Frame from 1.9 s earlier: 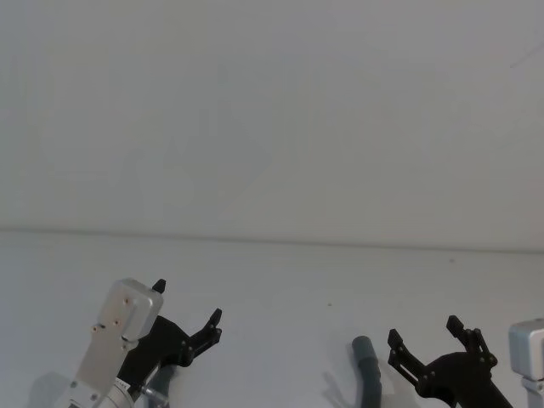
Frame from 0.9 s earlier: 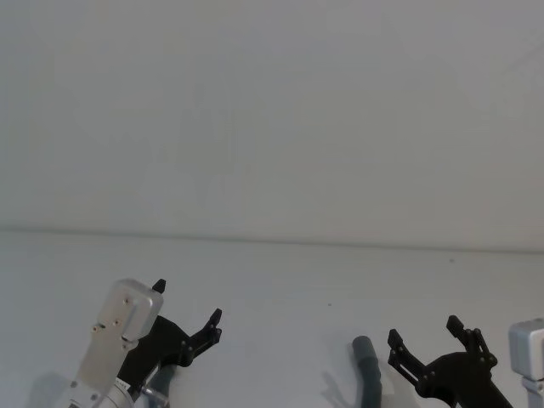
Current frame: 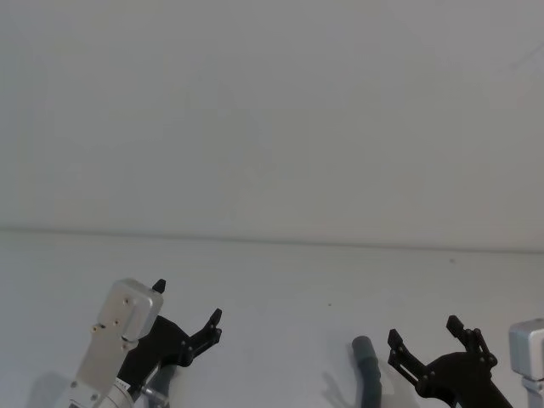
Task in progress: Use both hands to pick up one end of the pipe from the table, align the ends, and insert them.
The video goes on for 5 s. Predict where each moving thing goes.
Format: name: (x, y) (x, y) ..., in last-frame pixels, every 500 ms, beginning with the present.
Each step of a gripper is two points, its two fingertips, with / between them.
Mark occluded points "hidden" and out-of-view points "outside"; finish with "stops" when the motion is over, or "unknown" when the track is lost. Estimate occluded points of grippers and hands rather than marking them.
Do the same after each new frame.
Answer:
robot's left gripper: (166, 282)/(220, 313) (166, 282)/(220, 313) (166, 296)/(221, 322) (150, 337)/(210, 353) (120, 356)/(183, 370) (111, 364)/(173, 375) (107, 376)/(168, 386) (110, 362)/(169, 380) (120, 354)/(178, 373) (113, 357)/(172, 371) (113, 357)/(171, 370)

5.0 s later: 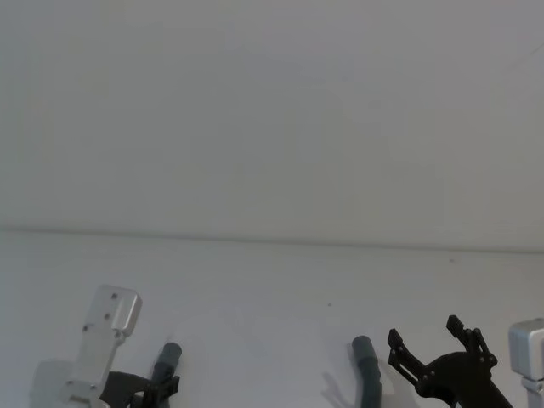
gray pipe with white connector: (162, 375) (162, 375) (165, 373) (165, 373) (166, 373) (165, 373) (165, 373) (165, 373) (165, 372) (163, 369) (157, 349)
robot's left gripper: (113, 357)/(171, 370) (121, 363)/(177, 376) (134, 364)/(187, 379) (147, 366)/(186, 378) (150, 368)/(184, 378) (153, 369)/(181, 378) (155, 371)/(178, 378) (157, 372)/(175, 378) (157, 372)/(175, 377) (157, 371)/(175, 376) (152, 343)/(169, 351)

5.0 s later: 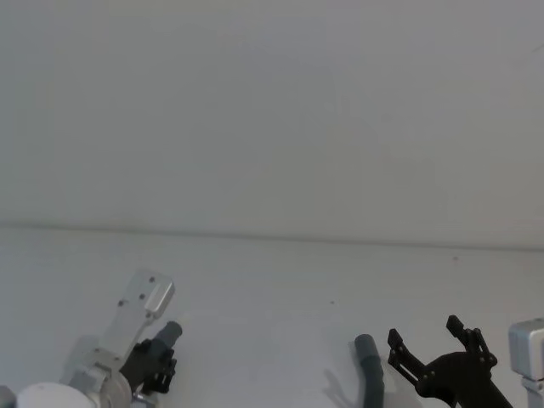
gray pipe with white connector: (157, 349) (159, 324) (161, 316) stops
robot's left gripper: (152, 343)/(169, 351) (155, 319)/(171, 328) (156, 311)/(173, 321) stops
robot's right gripper: (390, 333)/(447, 318) (390, 333)/(447, 318) (390, 333)/(447, 318) (383, 342)/(440, 325) (367, 371)/(422, 351) (355, 373)/(410, 352) (349, 372)/(403, 352) (349, 367)/(401, 345) (346, 367)/(398, 346) (345, 371)/(398, 352) (348, 379)/(401, 362)

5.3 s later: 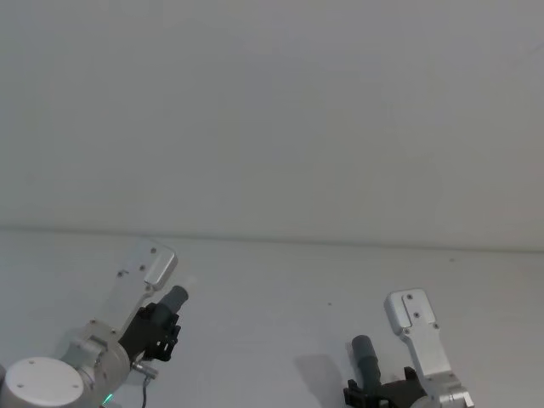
gray pipe with white connector: (161, 312) (161, 312) (161, 312) (161, 312) (161, 312) (165, 309) (171, 305) (184, 298) (188, 300) (186, 303) (200, 319)
gray corrugated pipe: (371, 380) (373, 379) (374, 378) (375, 377) (371, 367) (363, 354) (354, 342) (353, 358) (356, 367) (358, 377) (357, 381)
robot's left gripper: (157, 308)/(173, 317) (157, 308)/(173, 317) (157, 308)/(173, 318) (157, 308)/(173, 317) (157, 308)/(173, 317) (157, 308)/(173, 317) (168, 301)/(184, 311) (187, 290)/(201, 303) (189, 292)/(201, 309) (187, 294)/(197, 313) (199, 300)/(207, 319)
robot's right gripper: (350, 384)/(403, 369) (355, 387)/(400, 377) (369, 387)/(387, 383) (372, 387)/(386, 384) (367, 379)/(381, 376) (359, 350)/(372, 346) (350, 356)/(362, 349) (349, 373)/(360, 365) (354, 382)/(365, 373) (358, 393)/(368, 382) (362, 397)/(371, 384)

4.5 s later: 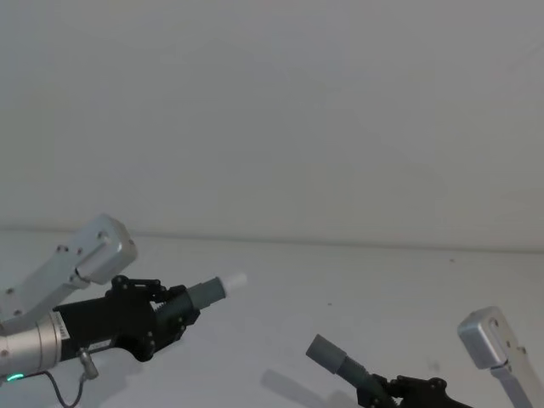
gray pipe with white connector: (186, 303) (200, 319) (215, 334) (220, 343) (221, 343) (221, 344) (220, 341) (218, 336) stops
gray corrugated pipe: (358, 377) (357, 381) (357, 384) (350, 391) (347, 387) (345, 382) (345, 377) (345, 374) (344, 372) stops
robot's left gripper: (187, 294)/(197, 313) (199, 300)/(207, 319) (214, 326)/(220, 346) (222, 334)/(226, 355) (222, 334)/(225, 356) (223, 337)/(225, 359) (221, 335)/(224, 357) (220, 329)/(223, 350) stops
robot's right gripper: (358, 393)/(368, 382) (362, 397)/(371, 384) (362, 402)/(370, 388) outside/(360, 398) outside/(354, 398) (346, 403)/(354, 390) (347, 396)/(355, 383) (349, 393)/(356, 379) (347, 392)/(355, 378) (345, 390)/(353, 376) (343, 388)/(351, 374)

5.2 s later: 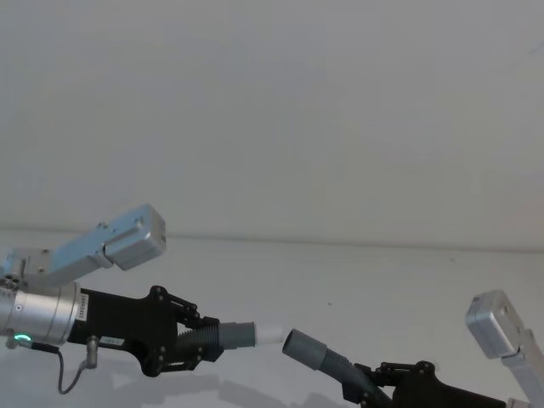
gray pipe with white connector: (217, 337) (218, 337) (222, 338) (223, 339) (220, 341) (216, 343) (213, 345) (210, 347) (210, 349) (214, 347) (218, 346)
gray corrugated pipe: (341, 369) (340, 368) (338, 366) (338, 366) (341, 369) (344, 372) (345, 377) (346, 379) (350, 378) (349, 376) (347, 373)
robot's left gripper: (219, 330)/(221, 351) (221, 331)/(222, 351) (224, 332)/(225, 353) (225, 333)/(226, 354) (223, 334)/(224, 355) (220, 337)/(219, 358) (217, 339)/(216, 360) (214, 341)/(211, 362) (212, 344)/(210, 365) (215, 341)/(212, 362) (220, 339)/(217, 360)
robot's right gripper: (343, 387)/(351, 374) (342, 385)/(350, 372) (341, 385)/(349, 372) (341, 386)/(348, 372) (344, 388)/(351, 373) (349, 391)/(355, 376) (350, 396)/(356, 380) (351, 399)/(357, 383) (356, 396)/(361, 380) (359, 392)/(364, 376) (354, 392)/(360, 375)

